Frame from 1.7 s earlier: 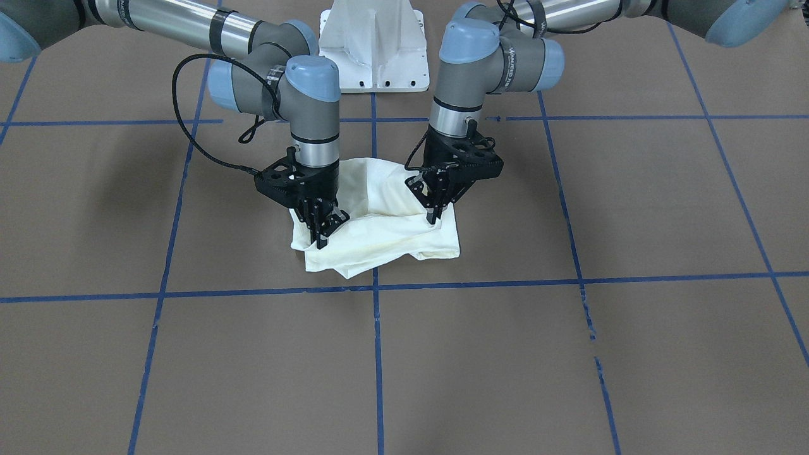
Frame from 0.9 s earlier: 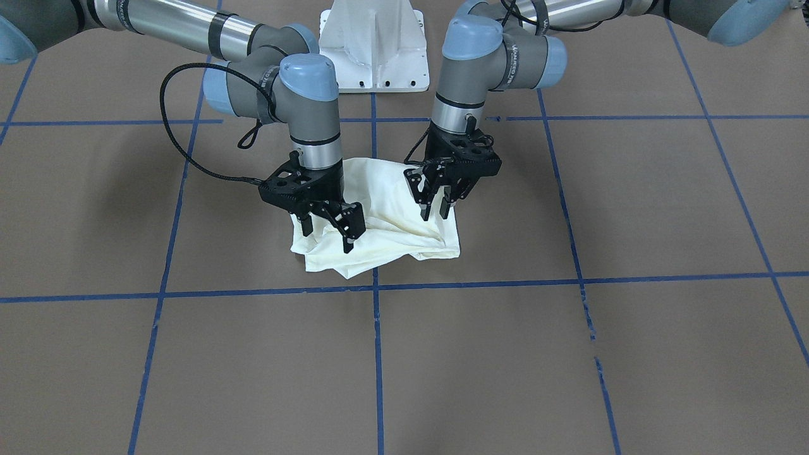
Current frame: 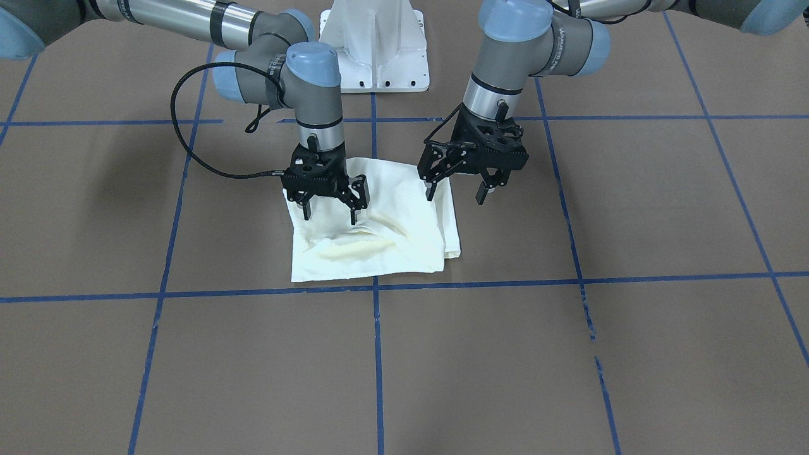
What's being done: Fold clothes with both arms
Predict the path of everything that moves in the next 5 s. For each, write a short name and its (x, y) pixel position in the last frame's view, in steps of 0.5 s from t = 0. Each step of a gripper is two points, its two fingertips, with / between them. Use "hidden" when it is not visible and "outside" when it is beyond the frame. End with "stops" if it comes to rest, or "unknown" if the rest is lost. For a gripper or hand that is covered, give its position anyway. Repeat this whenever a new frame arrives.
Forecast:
cream folded garment: (372, 219) (372, 219) (372, 219) (372, 219) (374, 218) (375, 217) (379, 216) (383, 215) (384, 214) (387, 213) (391, 211)
robot's left gripper: (477, 203)/(431, 199) (476, 201)/(430, 197) (471, 200)/(425, 195) (455, 195)/(418, 188) (432, 192)/(417, 189) (431, 191)/(430, 191) (444, 187)/(441, 186) (457, 183)/(428, 175) (450, 169)/(416, 159) (435, 168)/(424, 165) (440, 164)/(438, 164)
robot's right gripper: (352, 224)/(310, 220) (313, 285)/(268, 275) (279, 318)/(232, 303) (287, 307)/(239, 294) stops

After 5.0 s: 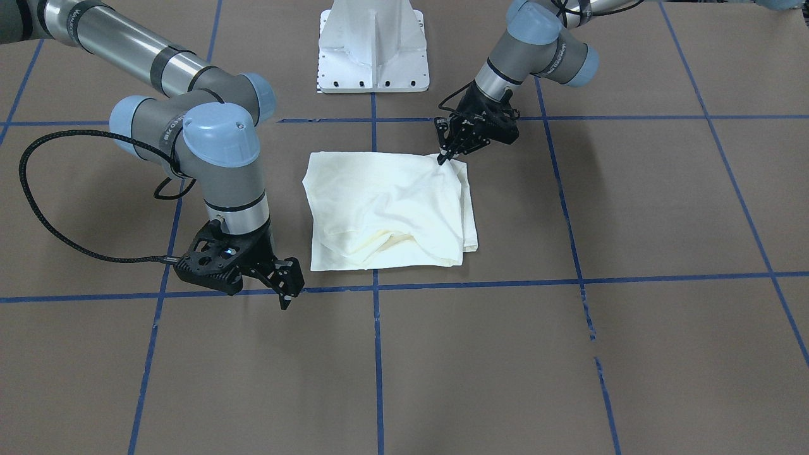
robot's left gripper: (440, 164)/(439, 164) (447, 156)/(433, 151) (447, 149)/(413, 137) (446, 167)/(411, 159) (450, 174)/(416, 168) (450, 172)/(415, 164) (456, 195)/(418, 190) (455, 203)/(418, 199) (459, 203)/(423, 200) (461, 197)/(424, 193) (473, 181)/(431, 174)
robot's right gripper: (284, 306)/(236, 293) (286, 305)/(237, 293) (287, 303)/(239, 291) (286, 303)/(238, 291) (284, 303)/(236, 291) (284, 303)/(236, 291) (285, 302)/(236, 290) (285, 301)/(237, 289) (283, 301)/(235, 289) (283, 300)/(235, 288) (296, 283)/(247, 275)

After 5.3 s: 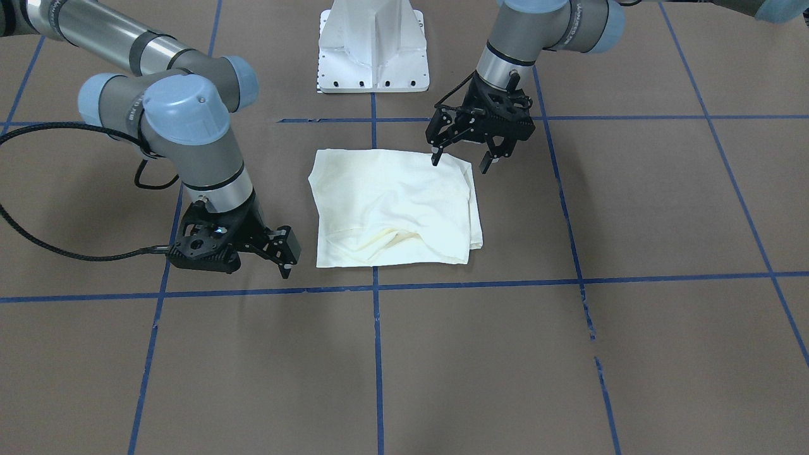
robot's left gripper: (481, 170)/(437, 162) (514, 149)/(466, 140) (604, 147)/(551, 137) (756, 147)/(695, 136) outside/(795, 137) outside outside outside outside outside outside
robot's right gripper: (282, 275)/(231, 271) (190, 264)/(130, 268) (61, 236)/outside outside outside outside outside stops

